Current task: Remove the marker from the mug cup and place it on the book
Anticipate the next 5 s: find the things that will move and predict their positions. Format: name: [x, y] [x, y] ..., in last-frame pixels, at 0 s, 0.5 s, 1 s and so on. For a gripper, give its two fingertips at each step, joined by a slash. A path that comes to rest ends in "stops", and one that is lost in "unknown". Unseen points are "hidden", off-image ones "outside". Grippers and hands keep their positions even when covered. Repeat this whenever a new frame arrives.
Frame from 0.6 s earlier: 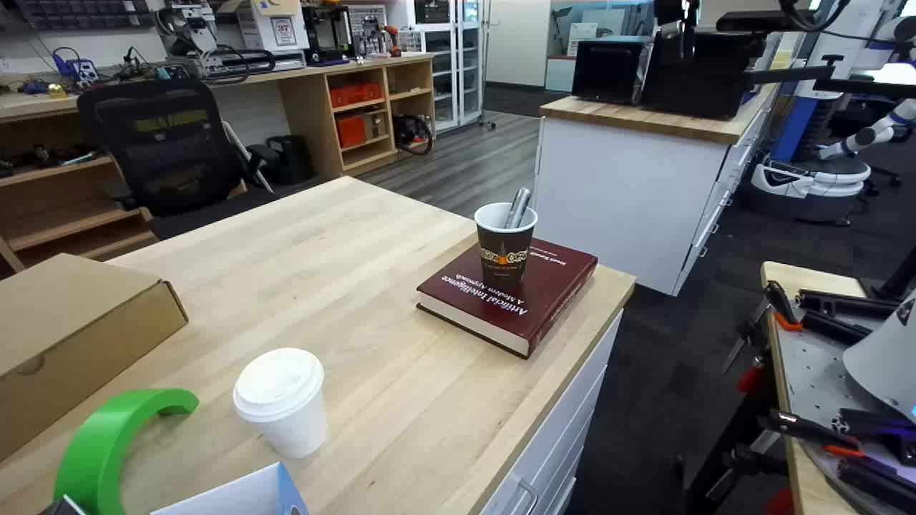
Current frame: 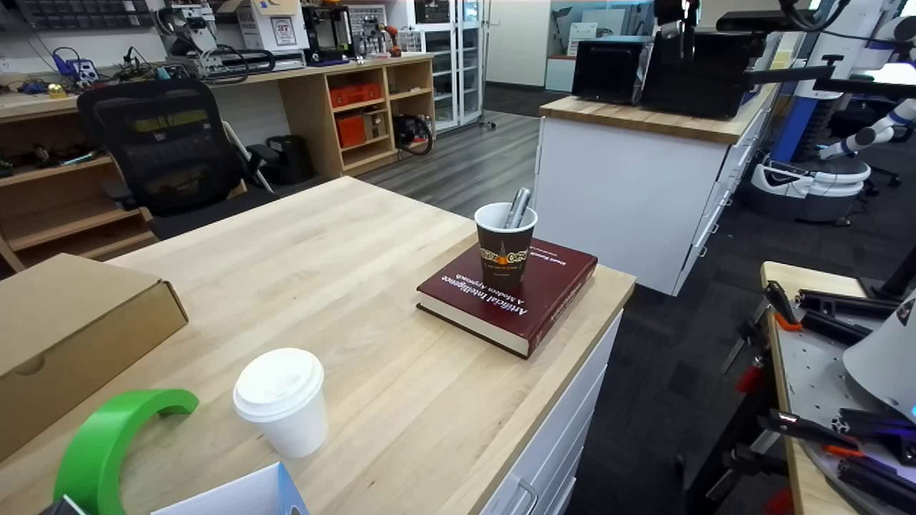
gripper: [682, 63]/[671, 64] [674, 63]/[662, 65] [616, 73]/[604, 80] [563, 106]/[556, 122] [558, 114]/[552, 131] [556, 121]/[551, 138] [539, 145]/[532, 163] [533, 165]/[528, 184] [534, 178]/[529, 196] [533, 188]/[529, 207] [528, 190]/[525, 210]

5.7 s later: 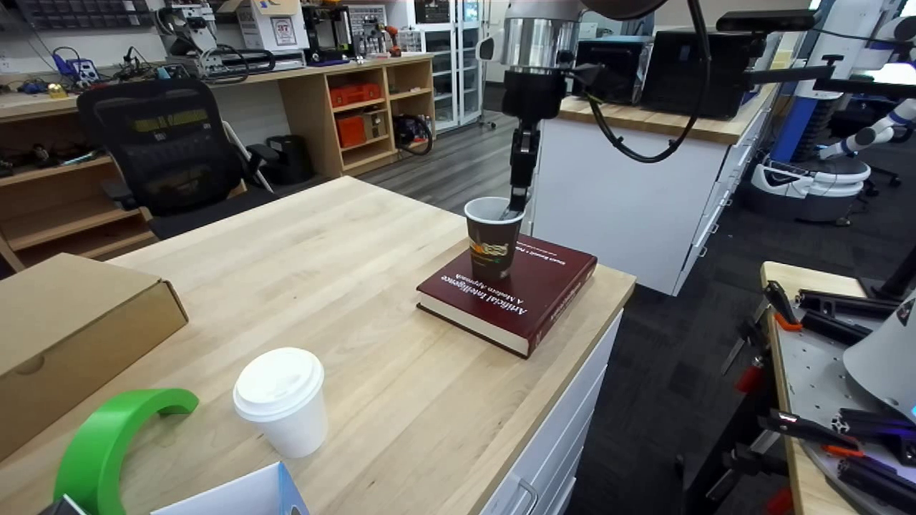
gray marker with black cap: [499, 233] [495, 230] [494, 202] [497, 159] [508, 149] [518, 181] [524, 211] [526, 219] [528, 227] [531, 235] [534, 243]
gripper: [518, 203]/[517, 209] [516, 202]/[516, 207] [515, 177]/[516, 182] [524, 127]/[526, 132] [533, 109]/[534, 115] [541, 156]/[540, 162] [543, 183]/[543, 190] [539, 194]/[538, 201] [546, 204]/[546, 212] [560, 223]/[560, 231] [566, 237]/[567, 245]

